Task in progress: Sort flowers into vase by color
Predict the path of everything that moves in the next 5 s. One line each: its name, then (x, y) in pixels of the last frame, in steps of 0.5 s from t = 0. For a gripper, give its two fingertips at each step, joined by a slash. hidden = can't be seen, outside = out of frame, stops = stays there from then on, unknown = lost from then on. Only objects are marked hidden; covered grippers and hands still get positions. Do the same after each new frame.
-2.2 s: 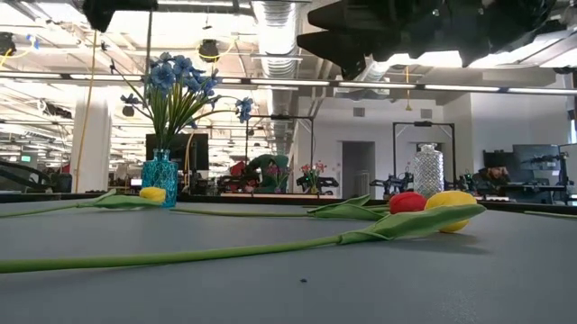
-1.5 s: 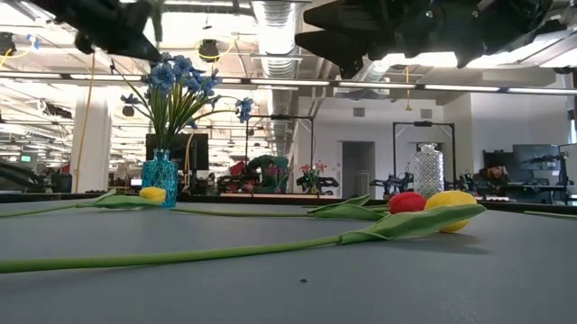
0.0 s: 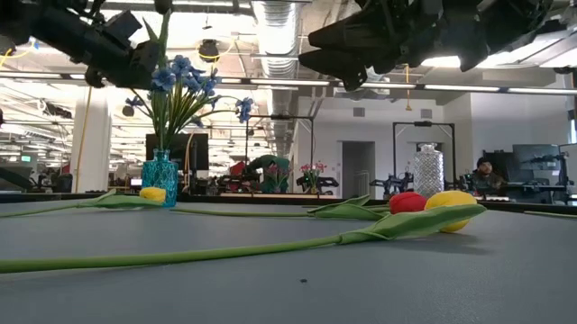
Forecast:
black tulip with green leaves: (160, 70) (153, 82) (146, 95) (147, 99) (150, 100) stops
black tulip with long stem: (554, 215) (554, 215) (554, 215) (554, 215) (554, 215) (554, 215) (554, 215) (554, 215) (554, 215) (554, 215) (488, 174)
robot's left gripper: (166, 89)/(166, 89) (162, 113)/(162, 113) (159, 122)/(159, 122) (158, 125)/(166, 123) (140, 112)/(150, 104) (106, 118)/(113, 105) (98, 113)/(98, 98) (107, 124)/(109, 114) (107, 129)/(109, 119) (110, 127)/(112, 118) (151, 80)/(145, 61)
robot's right gripper: (310, 39)/(300, 60) (310, 40)/(300, 61) (310, 39)/(300, 61) (331, 33)/(320, 57) (392, 43)/(377, 69) (523, 141)/(483, 152) outside/(521, 148) outside outside outside outside

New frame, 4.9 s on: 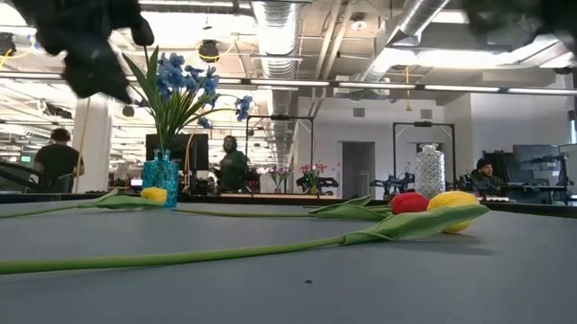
black tulip with long stem: (536, 205) (296, 50) hidden hidden hidden hidden hidden hidden (188, 65) (197, 56) (233, 20)
yellow tulip: (305, 240) hidden hidden hidden hidden hidden (6, 204) (54, 209) (97, 214) stops
robot's left gripper: (133, 99)/(129, 83) (204, 29)/(195, 8) (180, 31)/(165, 7) (150, 52)/(134, 28) (139, 53)/(120, 29) (134, 40)/(115, 14) (132, 40)/(112, 14) (137, 39)/(118, 13) (200, 4)/outside (235, 6)/outside (234, 16)/(227, 3)

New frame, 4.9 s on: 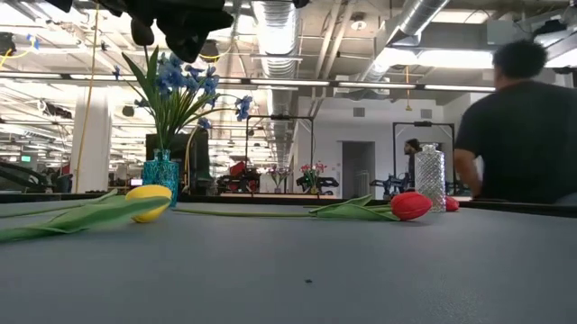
black tulip with long stem: (234, 20) (225, 20) (201, 67) (202, 70) (206, 30) (207, 14) (203, 27) (193, 50) (189, 74) (189, 76) (188, 80)
robot's left gripper: (232, 20)/(226, 7) (233, 13)/outside (234, 14)/(229, 6) outside outside outside (210, 6)/(210, 6) (198, 36)/(198, 36) (197, 61)/(197, 61) (192, 59)/(192, 59) (193, 69)/(193, 69)
robot's right gripper: outside outside outside outside (299, 6)/(294, 28) (315, 41)/(309, 59) (324, 42)/(315, 63) (328, 48)/(319, 68) (324, 45)/(316, 66) (318, 46)/(312, 65) (318, 44)/(312, 64)

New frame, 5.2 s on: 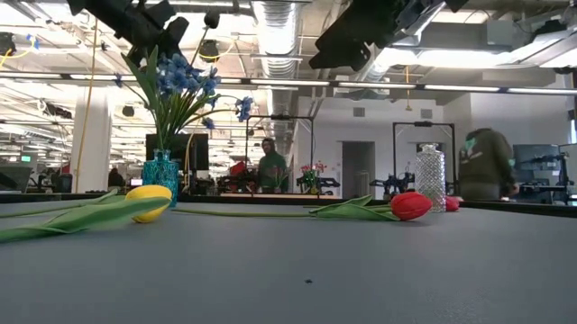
black tulip with green leaves: (151, 101) (149, 101) (147, 101) (145, 102) (144, 102) (142, 105) (141, 106) (142, 104) (143, 102) (143, 98) (144, 95)
black tulip with long stem: (188, 81) (182, 87) (180, 92) (179, 96) (179, 97) (178, 106) (176, 109) (173, 109) (169, 109) stops
robot's left gripper: (191, 72)/(191, 72) (183, 83)/(183, 83) (179, 89)/(179, 89) (176, 95)/(176, 95) (176, 98)/(176, 98) (176, 114)/(176, 114) (171, 122)/(171, 122) (168, 117)/(170, 116) (164, 99)/(168, 98) (167, 81)/(171, 81) (159, 85)/(168, 82)

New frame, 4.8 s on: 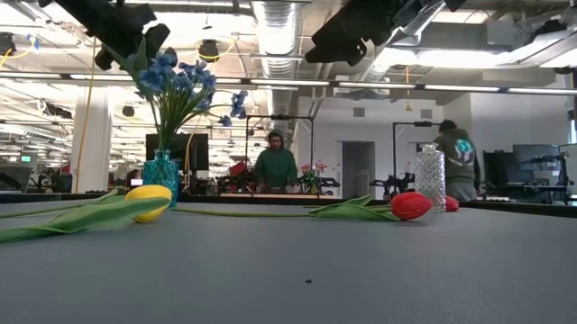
robot's left gripper: (164, 80)/(170, 79) (158, 83)/(172, 79) (155, 84)/(172, 78) (146, 67)/(163, 60) (139, 11)/outside outside outside outside outside (258, 16)/(248, 5) (306, 181)/(306, 184)
robot's right gripper: (315, 40)/(308, 58) (317, 39)/(310, 60) (317, 38)/(310, 59) (317, 38)/(309, 59) (324, 49)/(316, 69) (374, 105)/(369, 121) (347, 119)/(349, 128) (337, 142)/(338, 153) (341, 124)/(337, 138) (364, 117)/(353, 133) (444, 169)/(414, 177)

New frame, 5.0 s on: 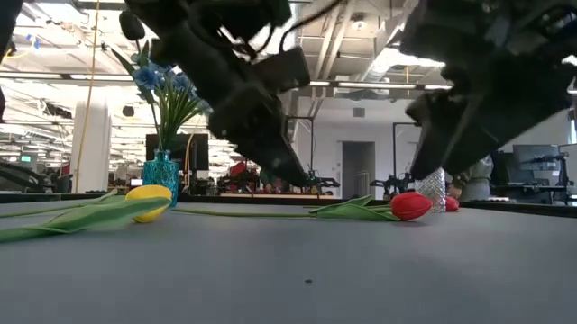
red tulip: (332, 211) (332, 211) (330, 205) (306, 136) (267, 33) (260, 33) (253, 34) hidden hidden (405, 43) (417, 56)
robot's left gripper: (306, 181)/(306, 184) (300, 211)/(302, 214) (286, 238)/(286, 239) (292, 134)/(292, 134) outside outside outside outside outside (285, 17)/(285, 6) (284, 22)/(283, 12)
robot's right gripper: (444, 169)/(414, 177) (445, 190)/(418, 196) (422, 139)/(403, 153) (466, 2)/(418, 55) (347, 24)/(334, 47) outside/(300, 3) outside outside (338, 35)/(338, 36) (400, 68)/(401, 68) (410, 84)/(411, 84)

